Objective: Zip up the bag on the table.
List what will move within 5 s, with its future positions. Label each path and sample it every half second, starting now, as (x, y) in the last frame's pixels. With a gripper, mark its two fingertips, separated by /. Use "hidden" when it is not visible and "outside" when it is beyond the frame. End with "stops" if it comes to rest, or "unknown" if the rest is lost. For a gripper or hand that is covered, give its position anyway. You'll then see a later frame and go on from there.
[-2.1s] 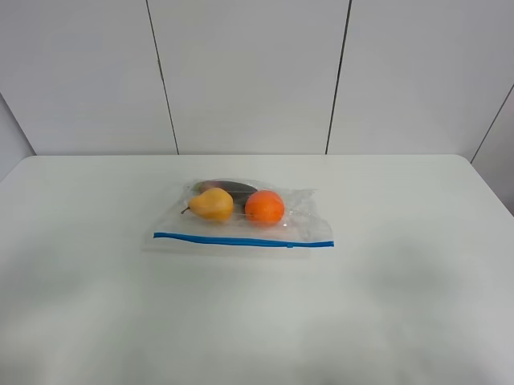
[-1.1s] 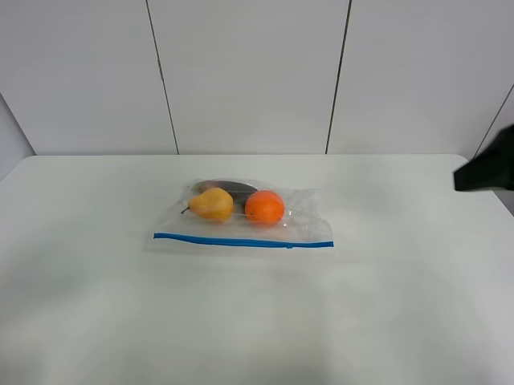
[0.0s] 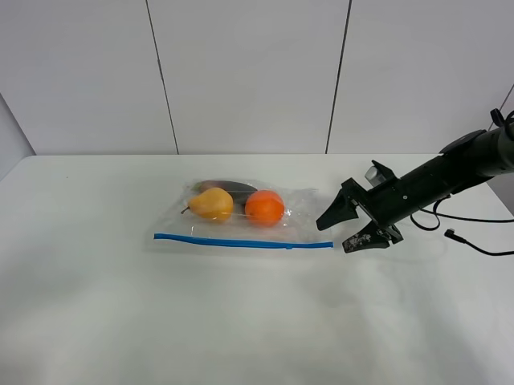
clear zip bag of fruit with blue zipper: (244, 215) (244, 215) (244, 215) (244, 215) (243, 215) (241, 214) (233, 203) stops
left gripper: outside outside outside outside outside outside outside outside outside (46, 95)/(76, 163) (102, 123)/(126, 180)
right gripper: (318, 227)/(345, 249) (312, 231)/(335, 250) (307, 235)/(326, 251) (309, 238)/(319, 248) (312, 241)/(316, 246) (309, 239)/(313, 243) (296, 209)/(298, 213) stops

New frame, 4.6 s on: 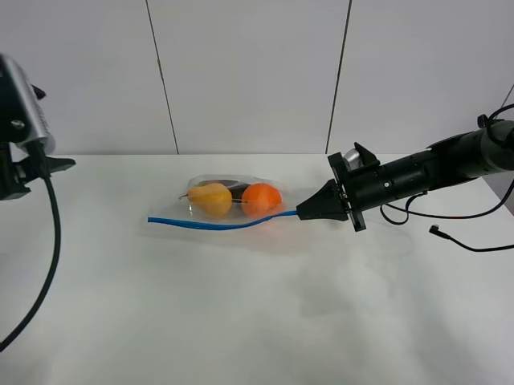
left gripper: (46, 95)/(76, 163) (116, 131)/(139, 184) (187, 166)/(202, 205) (257, 202)/(266, 226) (264, 212)/(267, 222) (264, 216)/(265, 219) (246, 211)/(247, 214) (197, 193)/(198, 196) (157, 181)/(157, 184) (136, 178)/(149, 188) (114, 172)/(145, 193)

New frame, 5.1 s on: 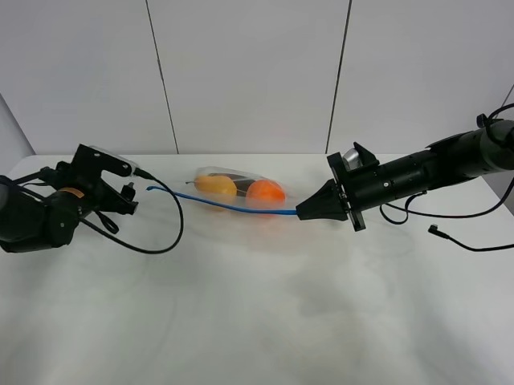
clear zip bag of fruit with blue zipper: (234, 197) (234, 197) (234, 197) (234, 197) (234, 197) (234, 197) (234, 197) (235, 198) (237, 202) (238, 206) (239, 209)
left gripper: (90, 172)/(133, 188) (73, 205)/(129, 213) (78, 213)/(130, 214) (65, 217)/(118, 214) (25, 248)/(74, 246) (0, 290)/(35, 290) outside outside outside outside outside
right gripper: (297, 212)/(299, 216) (297, 212)/(299, 216) (297, 212)/(299, 216) (297, 212)/(299, 216) (297, 212)/(299, 216) (297, 213)/(299, 217) (297, 213)/(299, 217) (296, 211)/(301, 220) (317, 202)/(336, 210) (348, 192)/(383, 194) (375, 185)/(422, 184)

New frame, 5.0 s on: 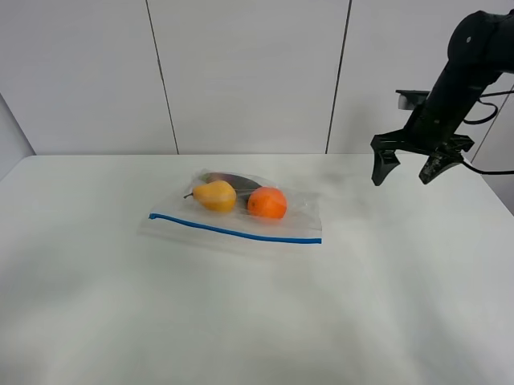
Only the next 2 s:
right gripper: (377, 185)/(424, 184) (436, 267)/(480, 266) (492, 327)/(512, 327) outside outside

